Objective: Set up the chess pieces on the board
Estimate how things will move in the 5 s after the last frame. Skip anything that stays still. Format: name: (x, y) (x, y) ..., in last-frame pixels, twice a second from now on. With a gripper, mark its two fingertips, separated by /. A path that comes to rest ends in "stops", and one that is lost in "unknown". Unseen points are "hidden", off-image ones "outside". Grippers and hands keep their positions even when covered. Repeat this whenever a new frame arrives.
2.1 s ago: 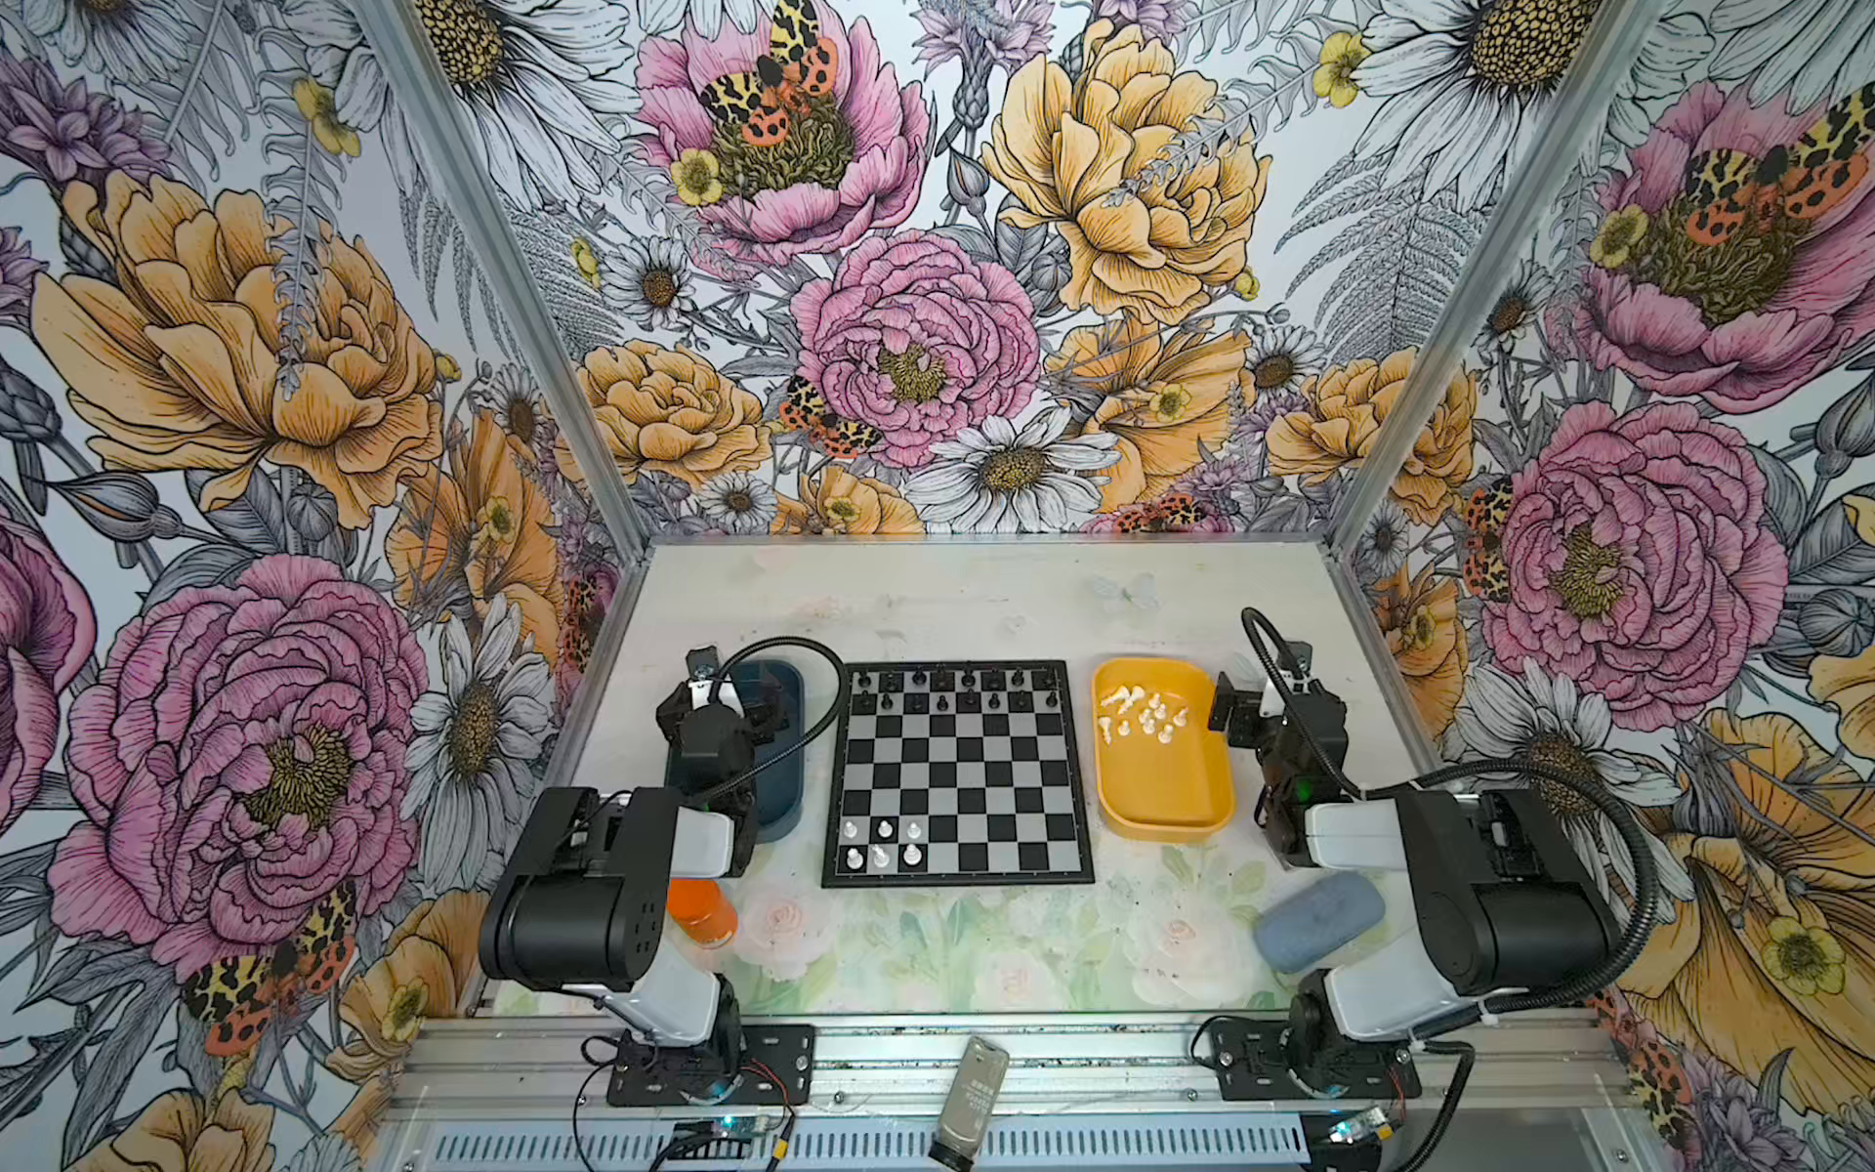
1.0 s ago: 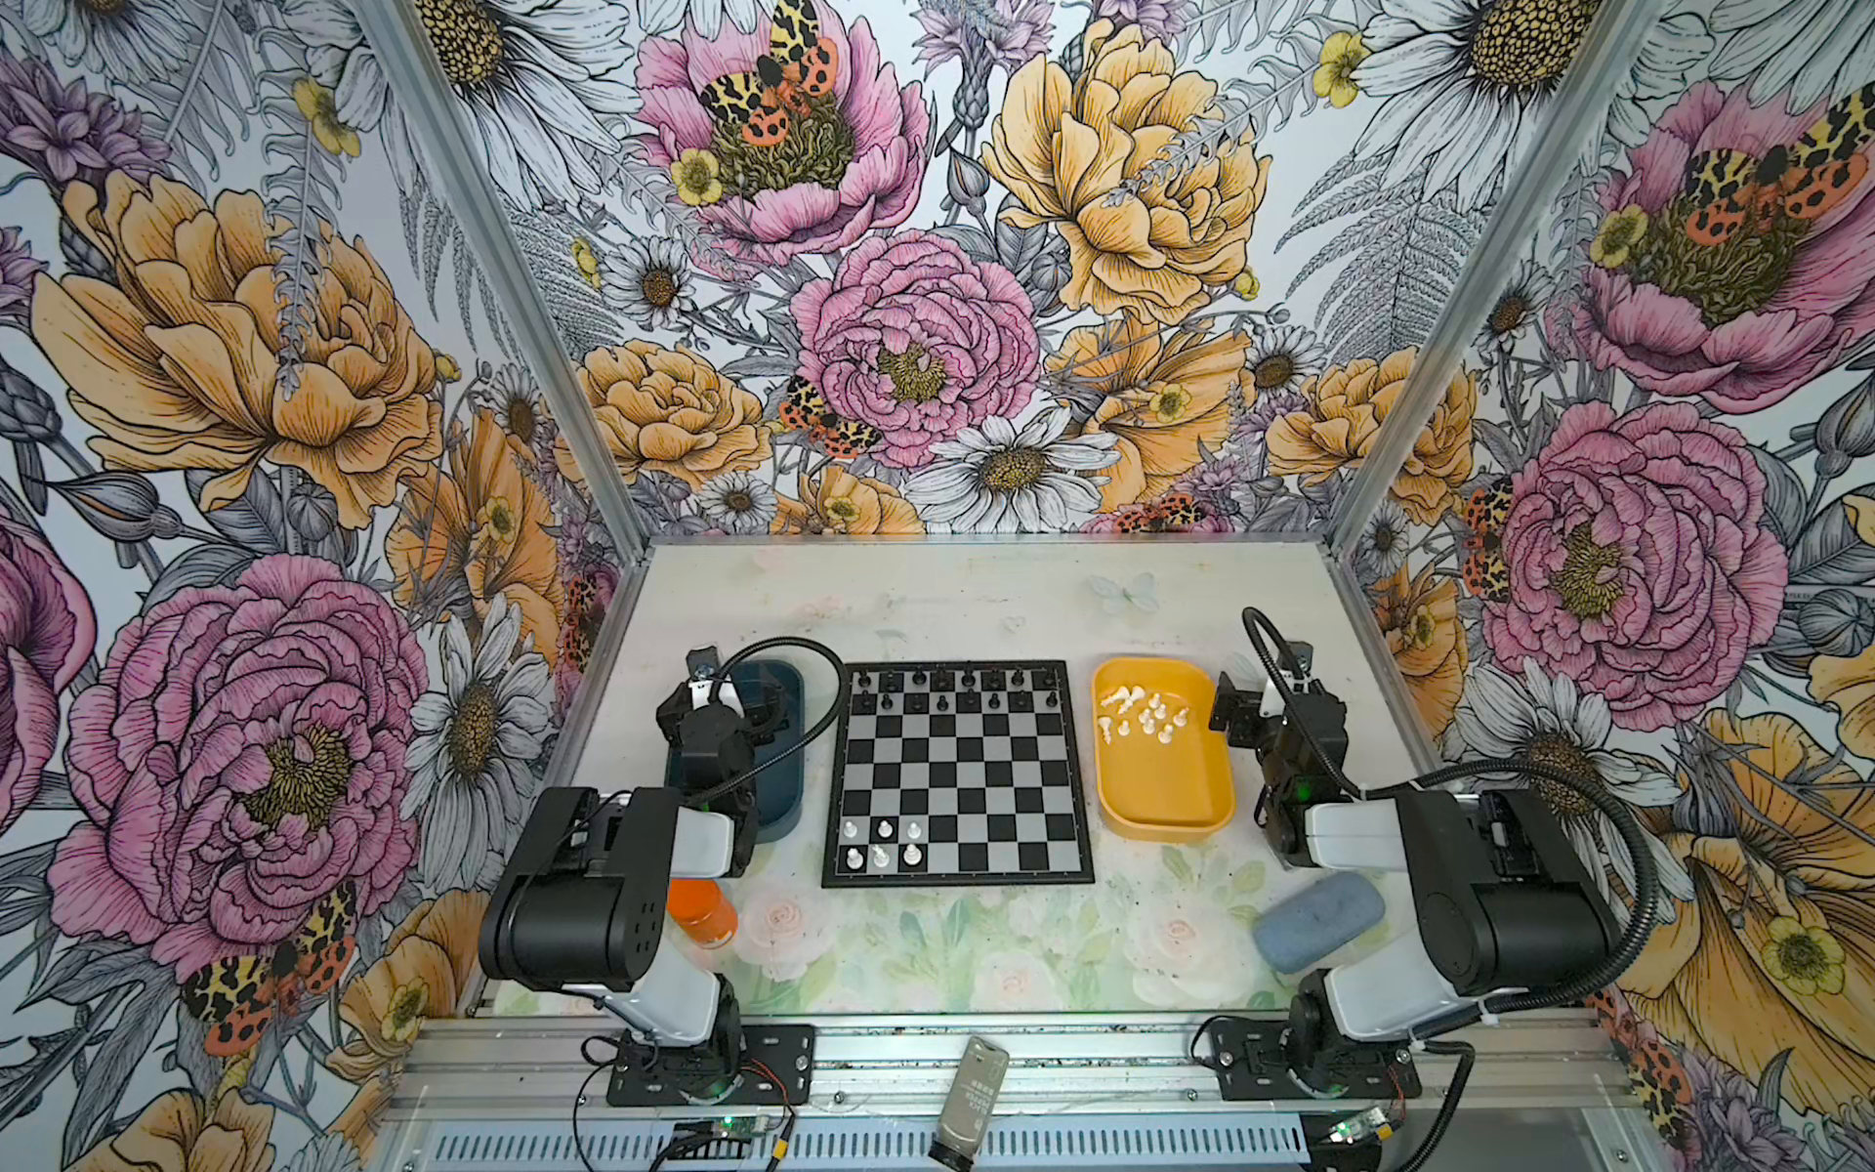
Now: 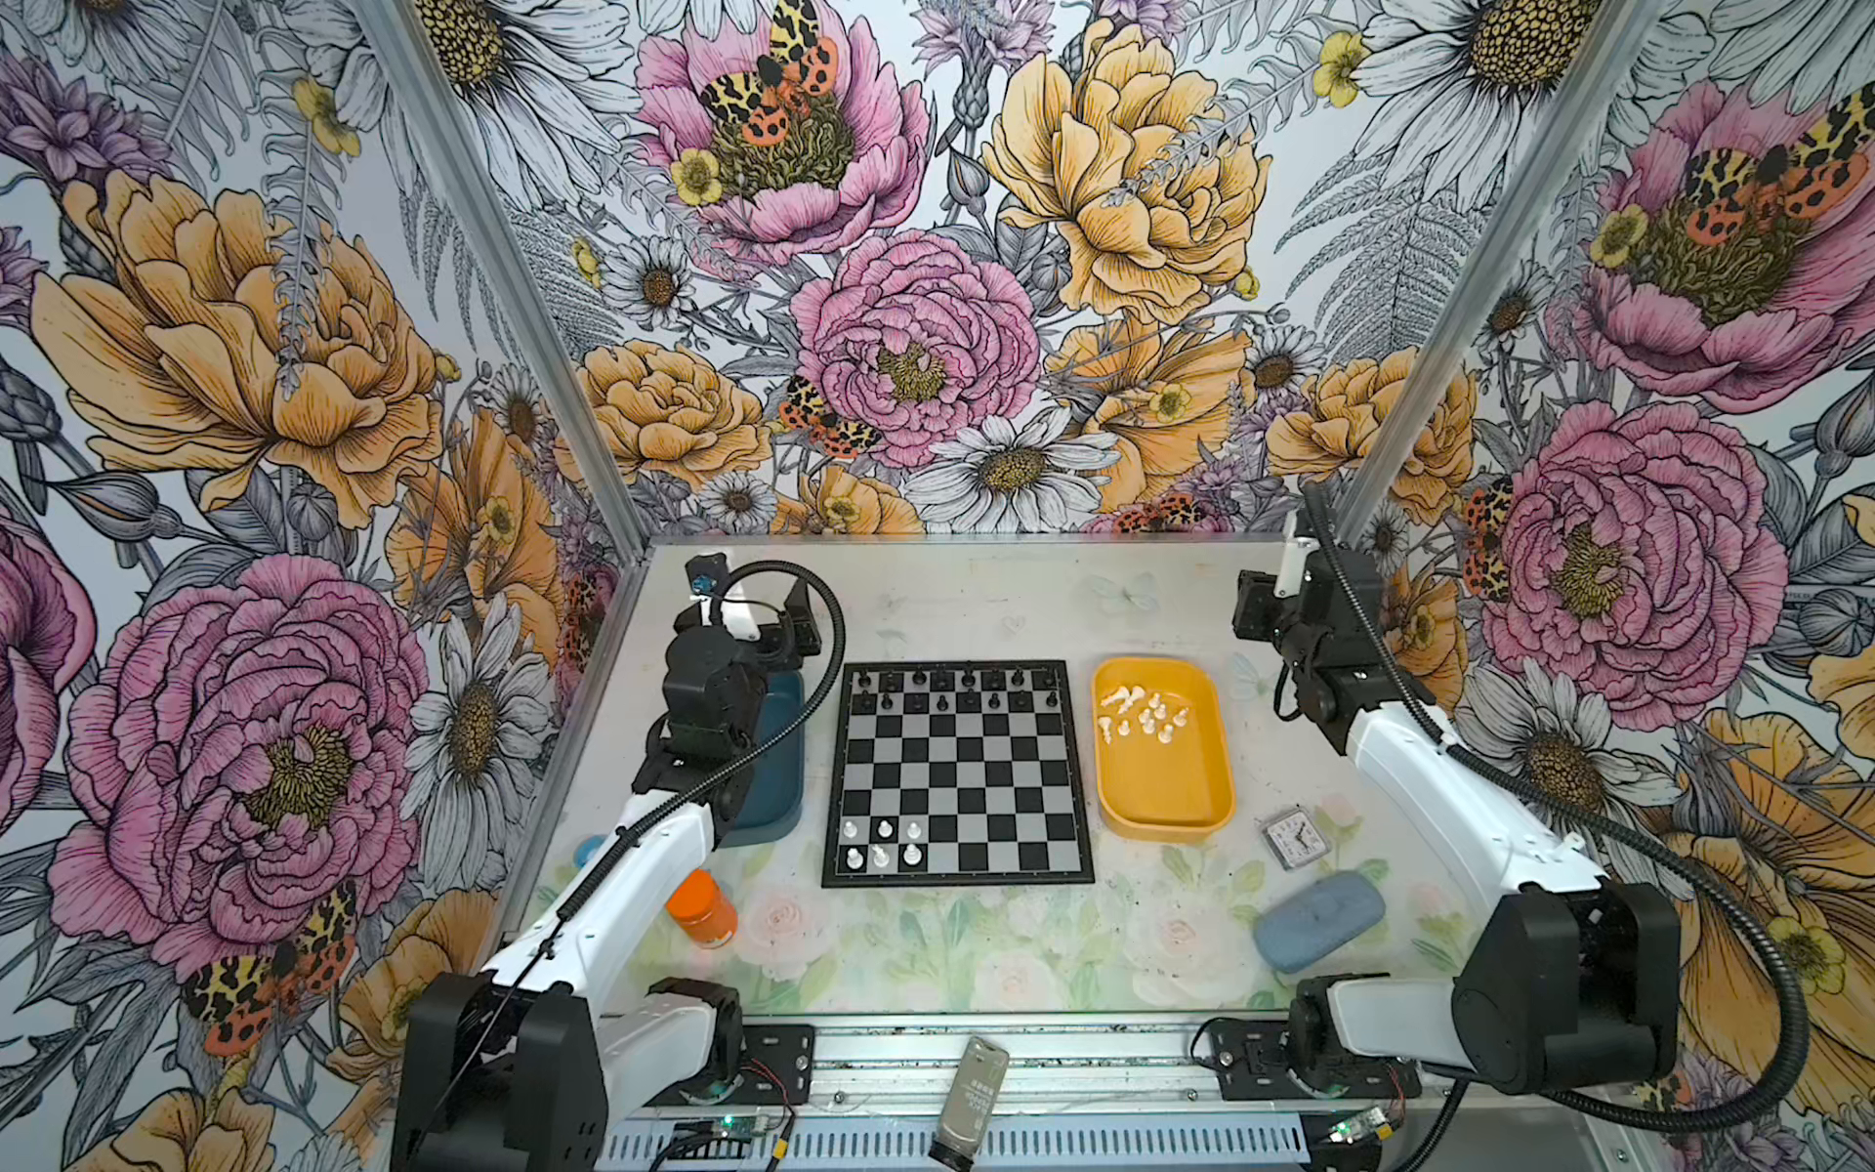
robot's left gripper: (728, 590)/(805, 582) (868, 616)/(935, 625) (903, 625)/(969, 638) (906, 623)/(972, 637) (908, 624)/(974, 638) (909, 624)/(975, 638) (910, 624)/(977, 640) (912, 625)/(978, 640) (912, 625)/(978, 641) (913, 625)/(979, 641) (883, 617)/(953, 629)
robot's right gripper: (1239, 577)/(1277, 582) (1148, 669)/(1170, 668) (1148, 682)/(1165, 681) (1157, 686)/(1171, 686) (1153, 688)/(1166, 688) (1151, 688)/(1162, 688) (1150, 691)/(1161, 691) (1149, 696)/(1159, 696) (1151, 696)/(1156, 696) (1153, 684)/(1158, 683) (1076, 659)/(1081, 658)

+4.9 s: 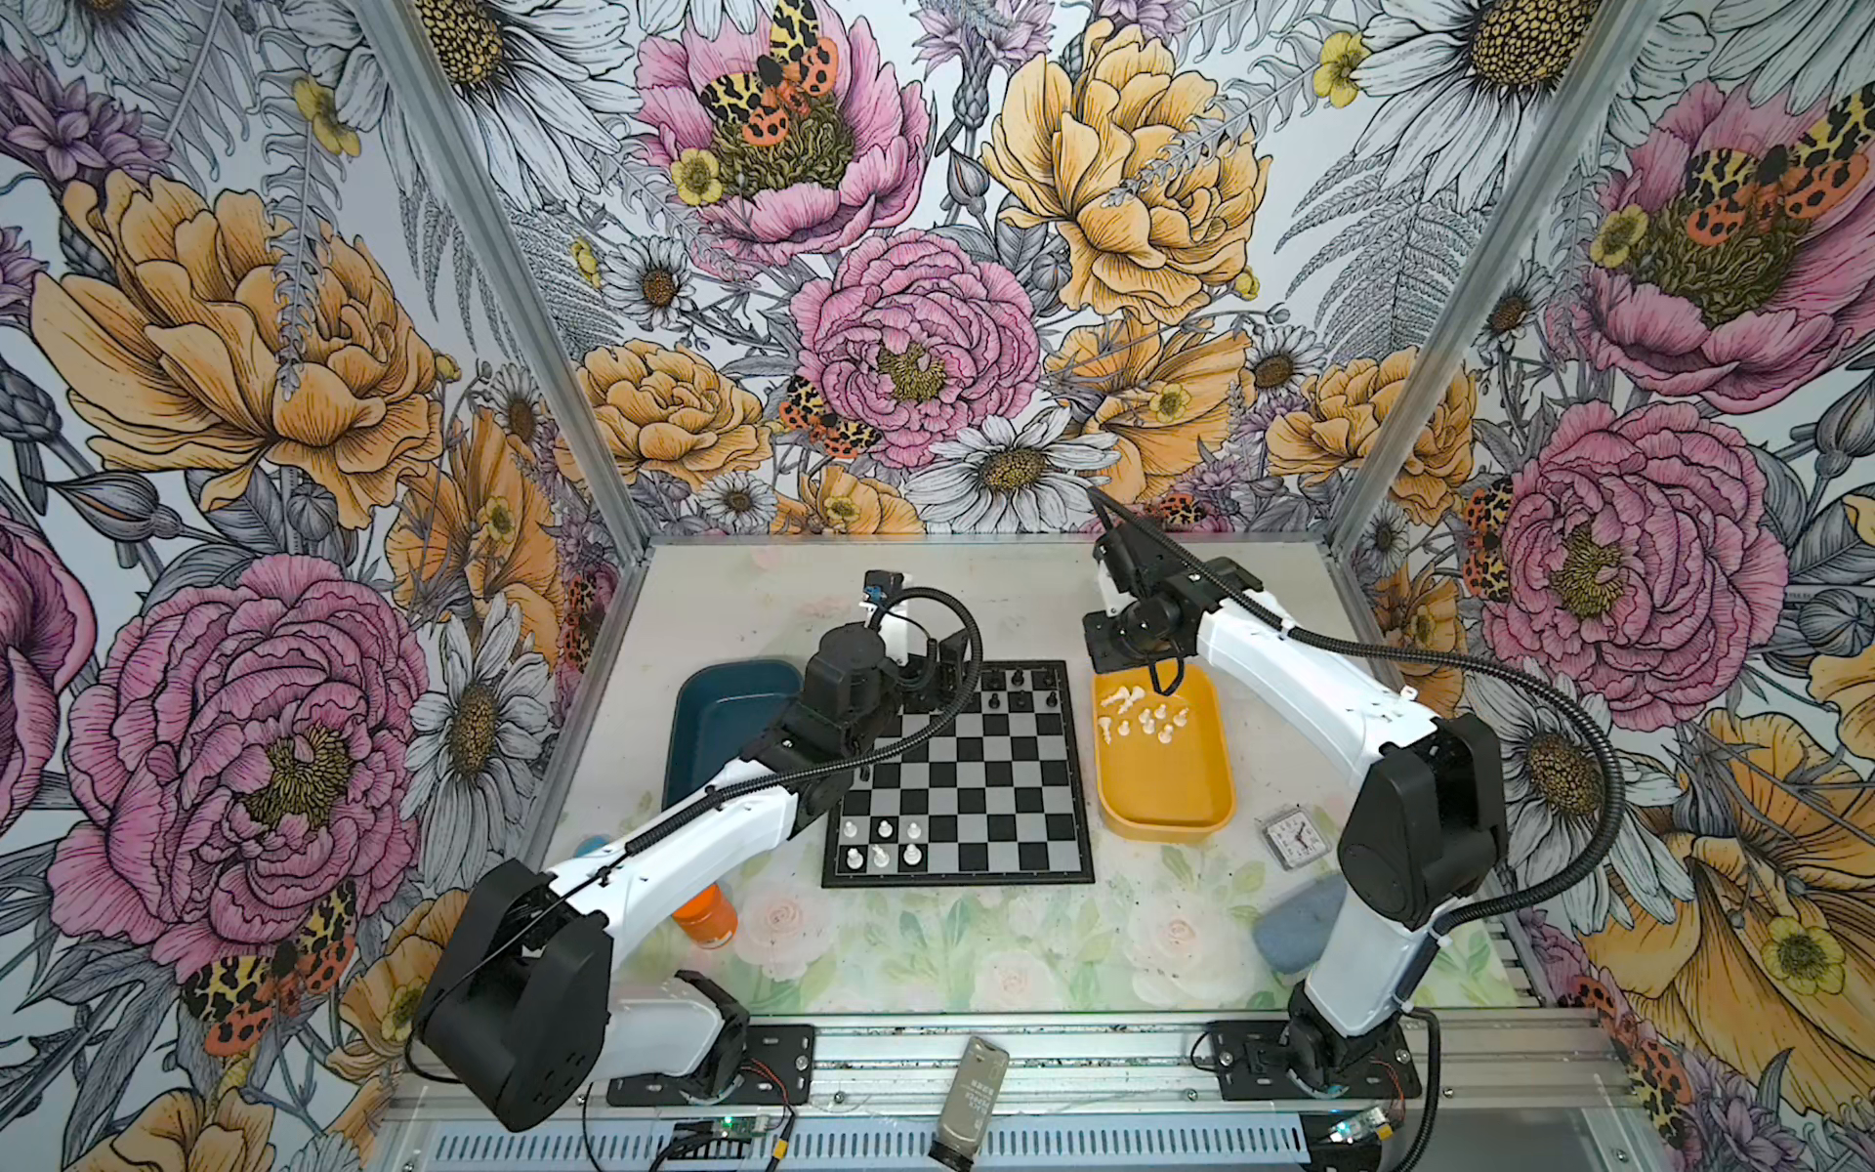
robot's left gripper: (896, 621)/(965, 634) (796, 626)/(871, 626) (765, 644)/(841, 639) (761, 649)/(838, 643) (761, 650)/(838, 645) (760, 651)/(837, 645) (760, 654)/(837, 648) (755, 655)/(833, 649) (756, 655)/(834, 650) (769, 659)/(845, 653) (784, 649)/(858, 644)
robot's right gripper: (1104, 651)/(1109, 650) (994, 725)/(999, 723) (945, 793)/(949, 791) (940, 812)/(944, 809) (940, 818)/(945, 815) (941, 819)/(945, 817) (940, 822)/(945, 819) (934, 832)/(955, 819) (942, 801)/(966, 788) (1059, 696)/(1081, 691) (1148, 686)/(1161, 685)

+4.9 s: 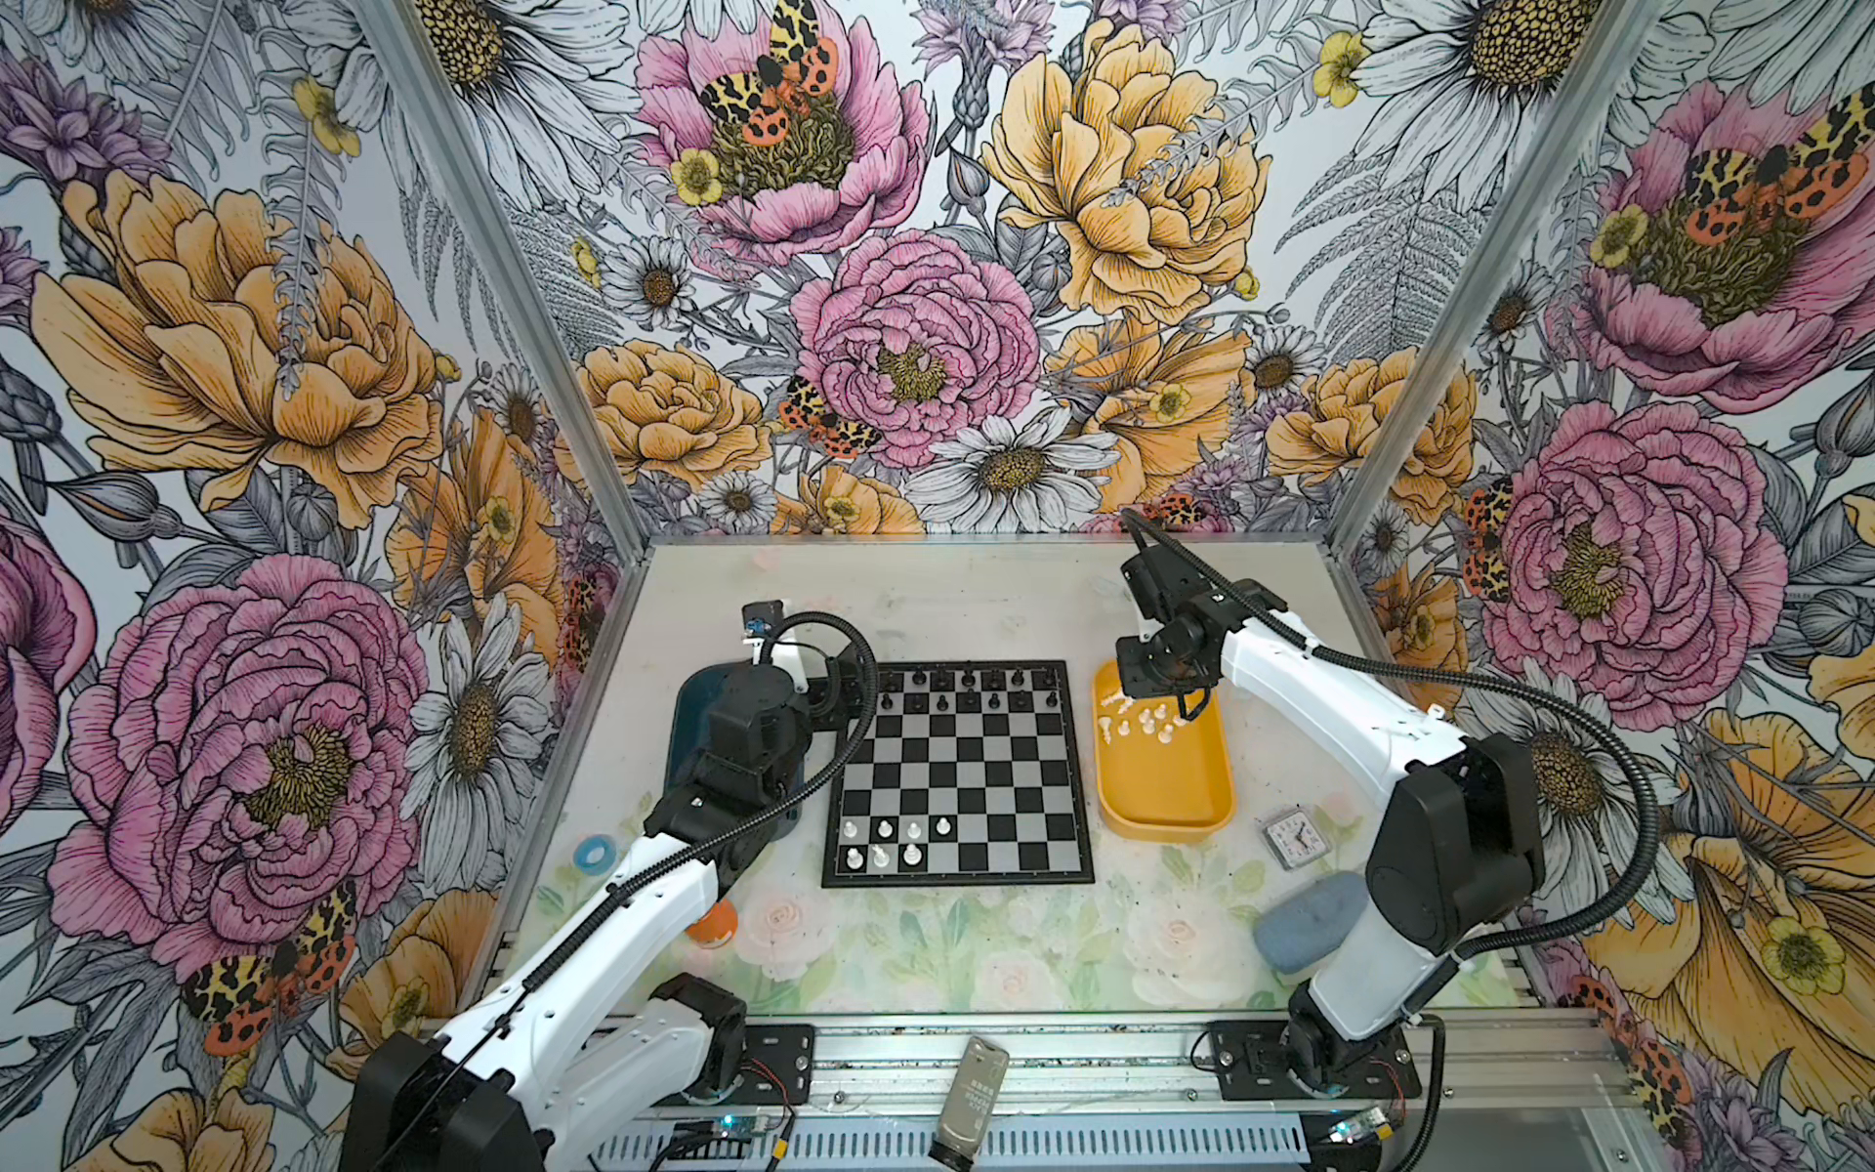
robot's right gripper: (1139, 680)/(1153, 679) (1159, 699)/(1169, 699) (1161, 706)/(1171, 706) (1157, 708)/(1167, 708) (1155, 706)/(1166, 706) (1156, 705)/(1167, 705) (1155, 703)/(1166, 703) (1158, 706)/(1162, 706) (1148, 678)/(1152, 678) (1045, 708)/(1049, 707) (985, 780)/(989, 778)

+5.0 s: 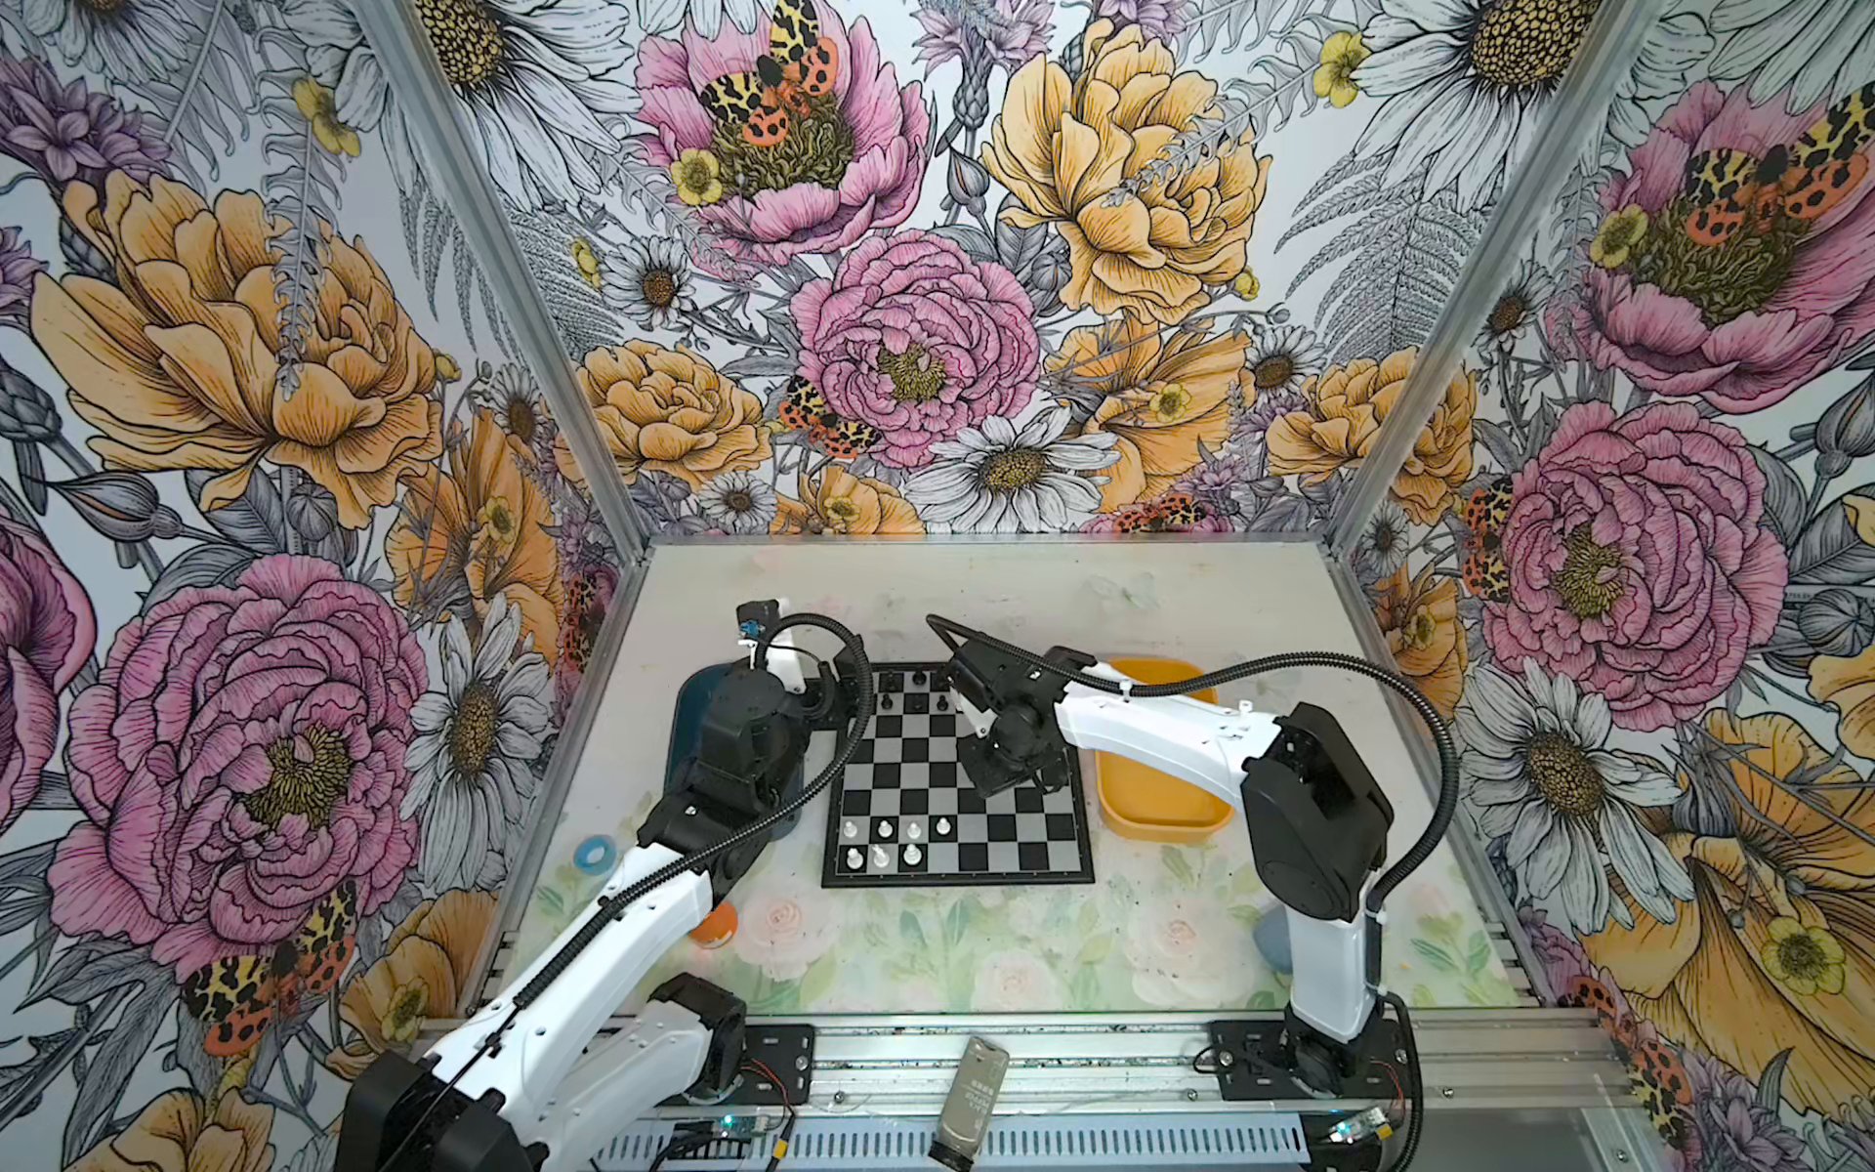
robot's right gripper: (987, 779)/(991, 777) (974, 797)/(978, 795) (972, 820)/(976, 818) (971, 822)/(975, 821) (972, 824)/(976, 823) (964, 829)/(985, 819) (990, 785)/(1015, 778) (1126, 687)/(1143, 686) (1151, 712)/(1163, 710) stops

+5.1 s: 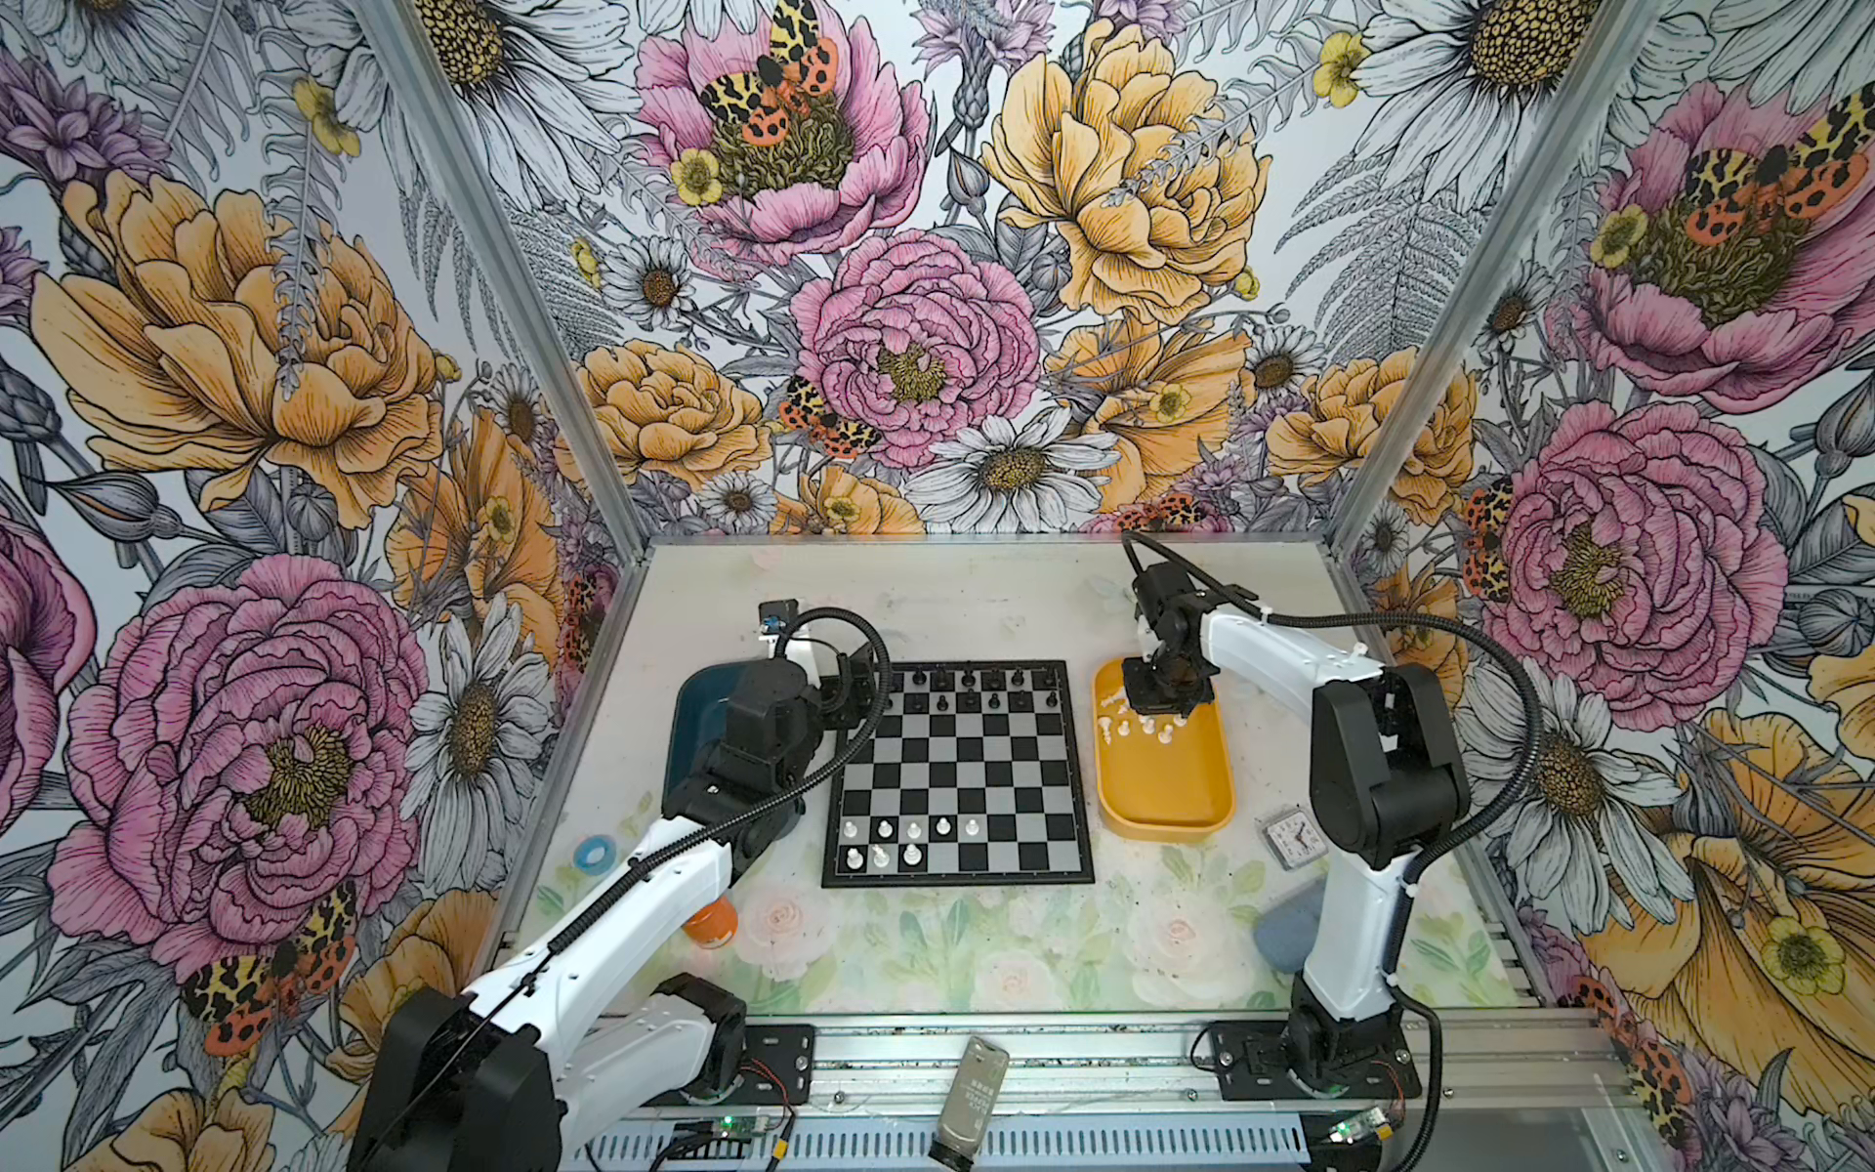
robot's right gripper: (1144, 709)/(1156, 708) (1141, 711)/(1153, 710) (1141, 712)/(1150, 711) (1143, 711)/(1147, 710) (1146, 693)/(1150, 693) (1110, 685)/(1111, 685) (1110, 694)/(1111, 694) (1123, 700)/(1133, 698) (1116, 702)/(1132, 700) (1104, 704)/(1119, 703) (1101, 705)/(1116, 704)

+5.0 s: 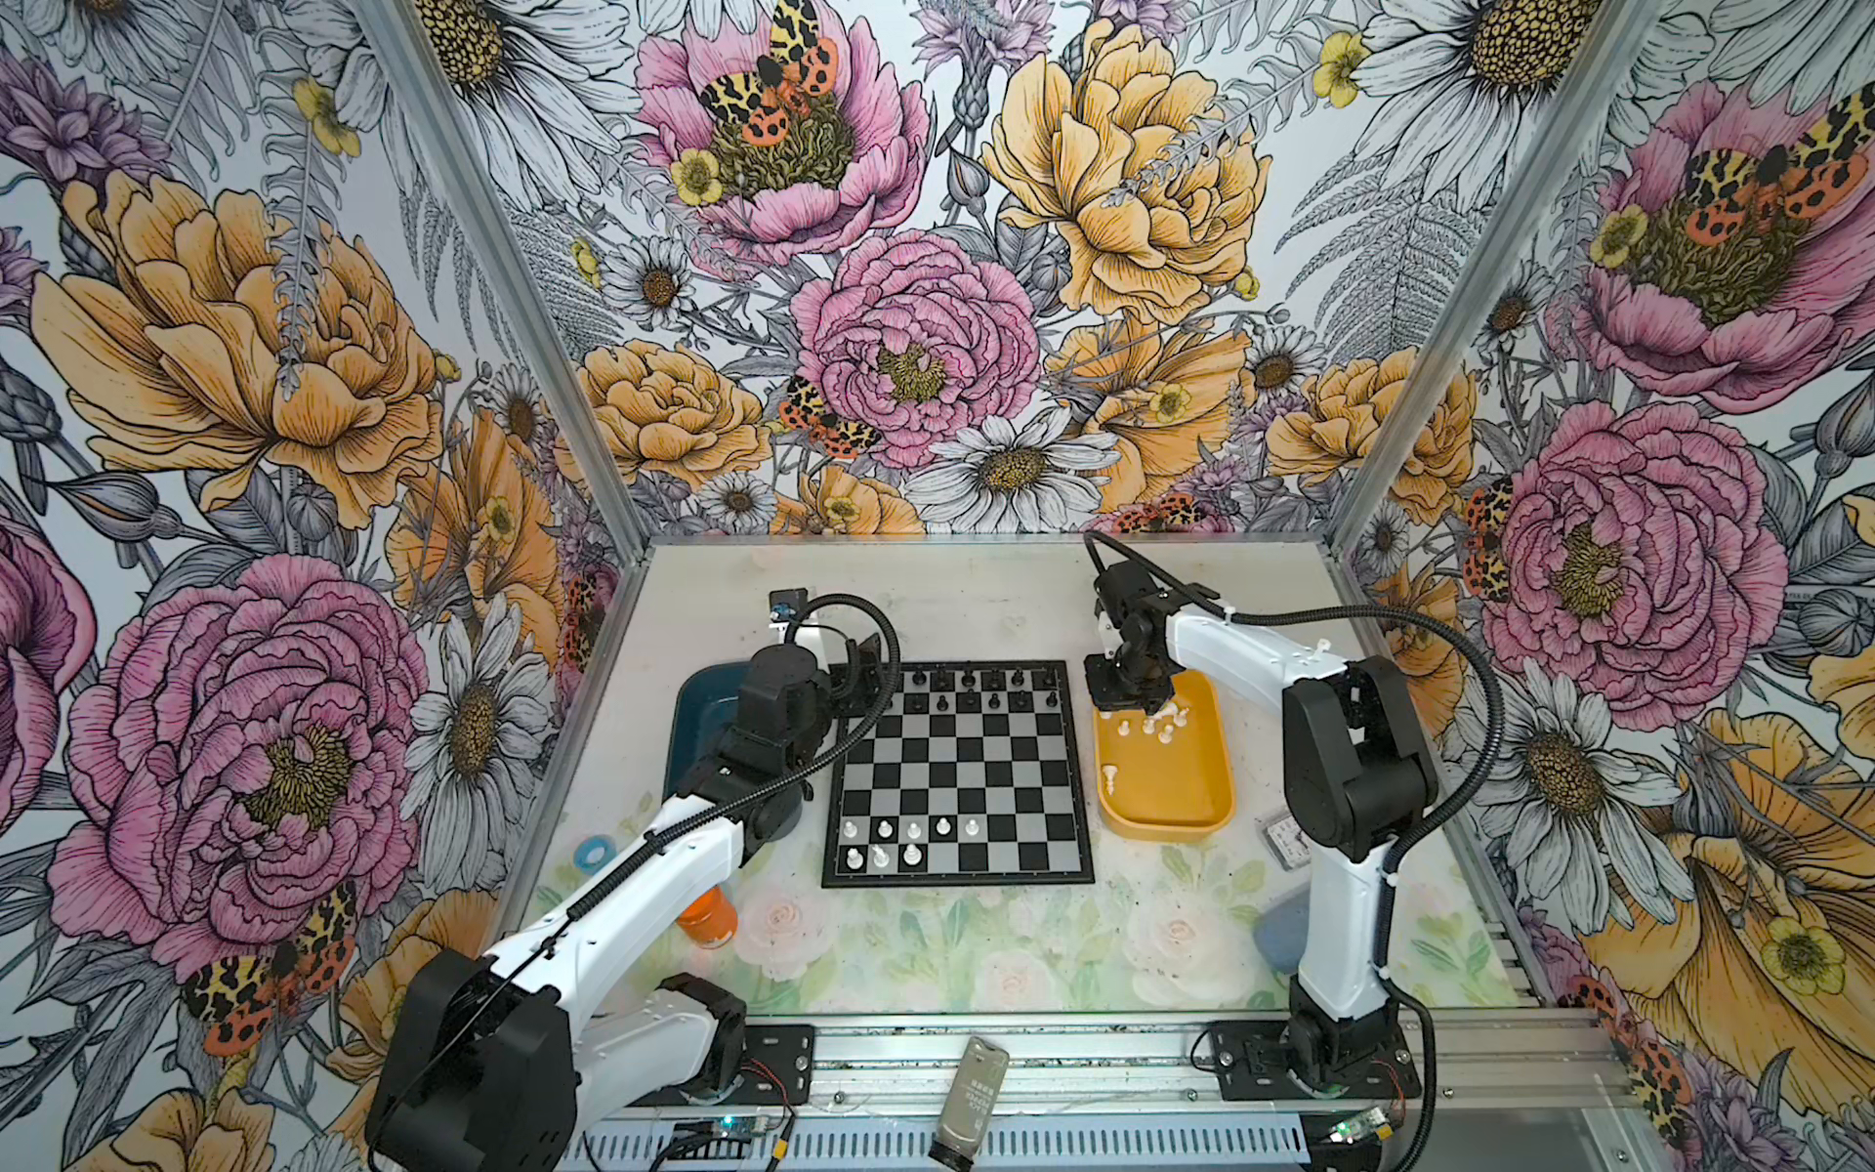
robot's right gripper: (1101, 705)/(1116, 704) (1101, 704)/(1116, 703) (1102, 708)/(1114, 707) (1106, 707)/(1110, 707) (1120, 694)/(1124, 694) (1062, 710)/(1067, 708) (1016, 797)/(1020, 795) (1000, 827)/(1004, 825) stops

